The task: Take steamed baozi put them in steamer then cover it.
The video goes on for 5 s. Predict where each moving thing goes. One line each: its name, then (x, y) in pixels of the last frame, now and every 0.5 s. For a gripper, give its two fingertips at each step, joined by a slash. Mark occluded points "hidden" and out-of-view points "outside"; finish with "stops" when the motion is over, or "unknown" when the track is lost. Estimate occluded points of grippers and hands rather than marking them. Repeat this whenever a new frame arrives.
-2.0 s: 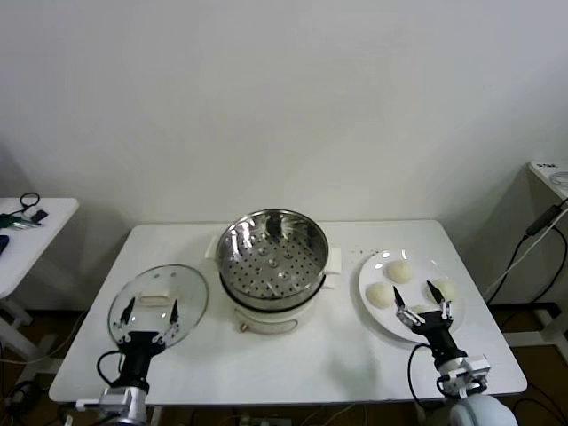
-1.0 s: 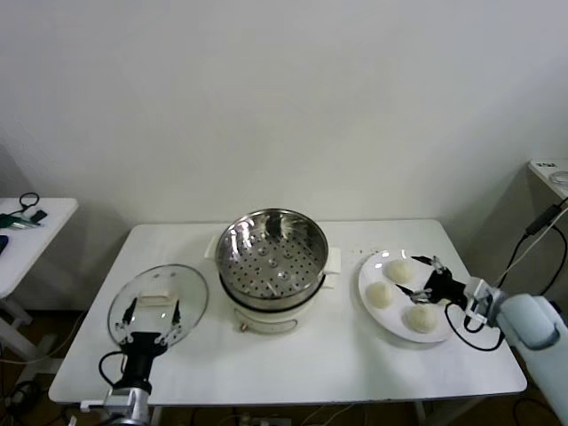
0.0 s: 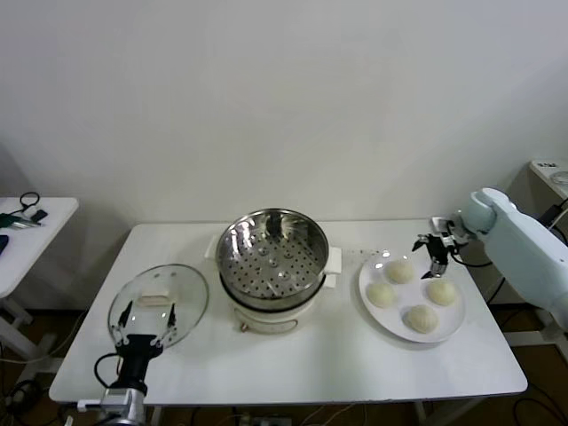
white baozi: (400, 271) (400, 271) (399, 271) (399, 271) (399, 268) (394, 245) (354, 204) (306, 208) (280, 227) (273, 240) (273, 243)
robot's left gripper: (131, 301)/(172, 303) (131, 303)/(172, 305) (131, 305)/(171, 307) (131, 307)/(172, 309) (132, 307)/(172, 309) (130, 309)/(170, 311) (134, 312)/(174, 314) (136, 312)/(176, 315) stops
robot's right gripper: (414, 253)/(422, 280) (402, 257)/(411, 282) (399, 259)/(408, 284) (399, 261)/(408, 284) (399, 260)/(408, 281) (387, 230)/(400, 251) (335, 190)/(358, 207) (281, 208)/(310, 214) (263, 232)/(291, 232) (262, 243)/(289, 242) (262, 241)/(293, 240)

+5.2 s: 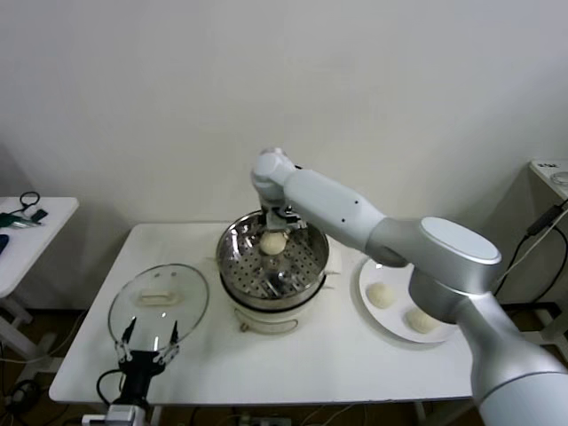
white baozi: (380, 295) (380, 295) (380, 295) (380, 295) (380, 295) (380, 295) (380, 293) (375, 274) (351, 220) (299, 221) (262, 236)
robot's right gripper: (264, 234)/(295, 234) (284, 212)/(314, 225) (356, 230)/(372, 260) (391, 273)/(400, 303) (388, 280)/(394, 309) (380, 282)/(385, 309) (380, 286)/(385, 308) (381, 260)/(386, 282) (350, 204)/(354, 227) (286, 207)/(291, 231) (256, 240)/(262, 263)

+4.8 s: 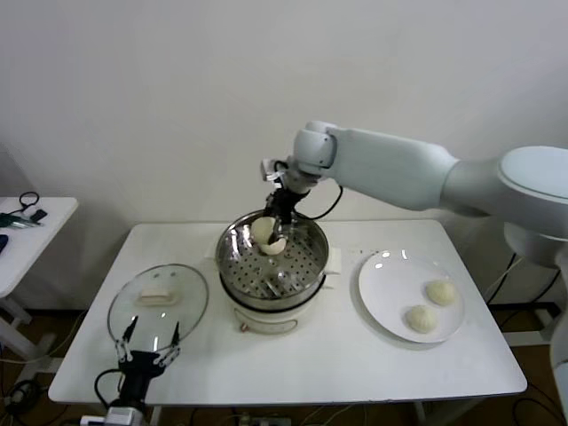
white baozi: (264, 230) (258, 245) (251, 261) (248, 270) stops
white baozi: (422, 319) (422, 319) (422, 319) (422, 319) (422, 319) (422, 318) (423, 318) (423, 318) (419, 316) (409, 307) (373, 270)
robot's right gripper: (264, 226)/(269, 250) (251, 251)/(257, 274) (250, 253)/(258, 281) (267, 241)/(276, 269) (339, 236)/(351, 266) (401, 275)/(413, 307) (425, 300)/(439, 331) (421, 304)/(434, 334) (417, 307)/(429, 333) (412, 296)/(427, 320) (383, 245)/(408, 261)

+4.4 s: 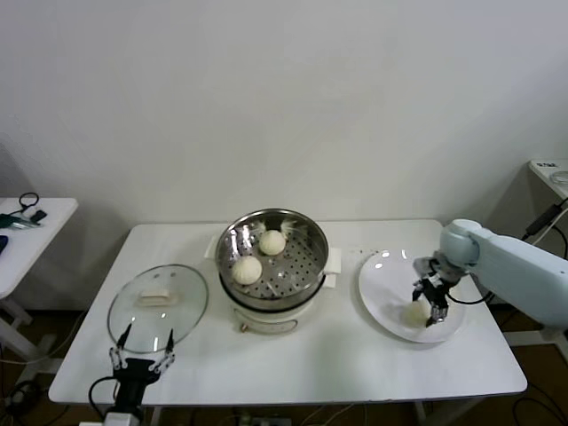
white baozi: (416, 314) (380, 277) (344, 240) (316, 241) (294, 266) (280, 282) stops
robot's right gripper: (415, 302)/(428, 326) (392, 256)/(415, 275) (336, 223)/(366, 231) (284, 249)/(315, 247) (270, 279)/(300, 273) (267, 289)/(300, 282) (266, 275)/(301, 270) (305, 233)/(337, 246) (387, 233)/(405, 262) (436, 262)/(448, 292) (447, 274)/(458, 303)

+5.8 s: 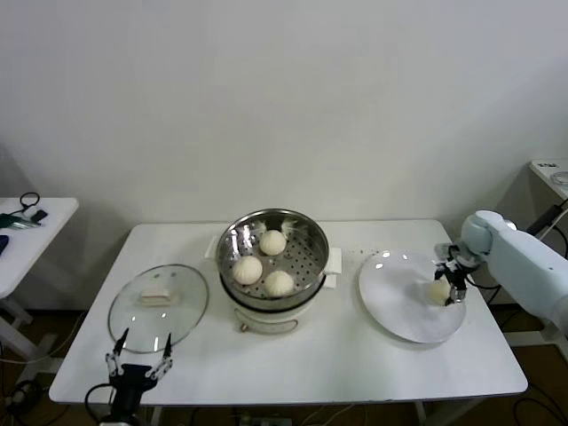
white baozi: (440, 292) (428, 270) (381, 224) (326, 212) (306, 231) (300, 253) (303, 257) stops
robot's left gripper: (127, 328)/(168, 332) (126, 327)/(168, 331) (133, 325)/(174, 330) (138, 325)/(178, 331) (133, 324)/(174, 330) (131, 325)/(172, 331) (131, 325)/(172, 330) (131, 324)/(172, 330) (131, 322)/(172, 328) (129, 317)/(171, 323) (121, 307)/(164, 314)
robot's right gripper: (439, 282)/(449, 307) (430, 267)/(438, 290) (380, 211)/(385, 234) (321, 199)/(326, 223) (298, 226)/(305, 250) (299, 243)/(307, 267) (301, 245)/(310, 271) (301, 236)/(310, 263) (308, 211)/(313, 241) (321, 195)/(311, 227) (360, 189)/(336, 213)

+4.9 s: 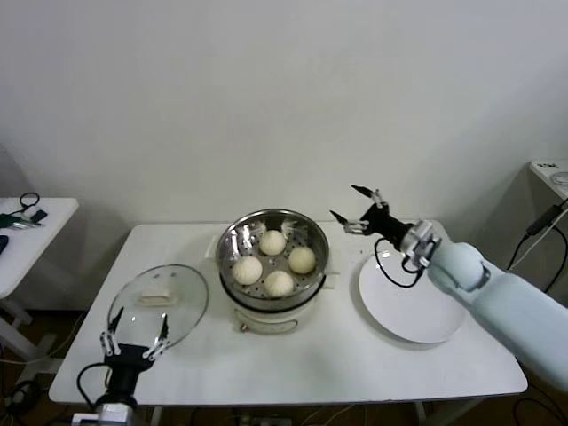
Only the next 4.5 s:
glass lid with white handle: (158, 307) (158, 307) (158, 307) (158, 307) (158, 307) (158, 305) (157, 303) (149, 298) (134, 291) (129, 273)
robot's left gripper: (123, 308)/(166, 314) (114, 295)/(150, 311) (137, 285)/(152, 307) (151, 283)/(157, 305) (154, 277)/(158, 298) (155, 269)/(158, 290) (158, 270)/(160, 282) (155, 275)/(156, 277) (140, 264)/(141, 266) (120, 243)/(122, 245)
robot's right gripper: (354, 188)/(331, 213) (394, 215)/(364, 229) (409, 242)/(378, 251) (417, 254)/(386, 262) (422, 260)/(391, 269) (421, 262)/(390, 271) (418, 264)/(388, 274) (417, 264)/(386, 274) (418, 260)/(388, 272) (418, 258)/(388, 270)

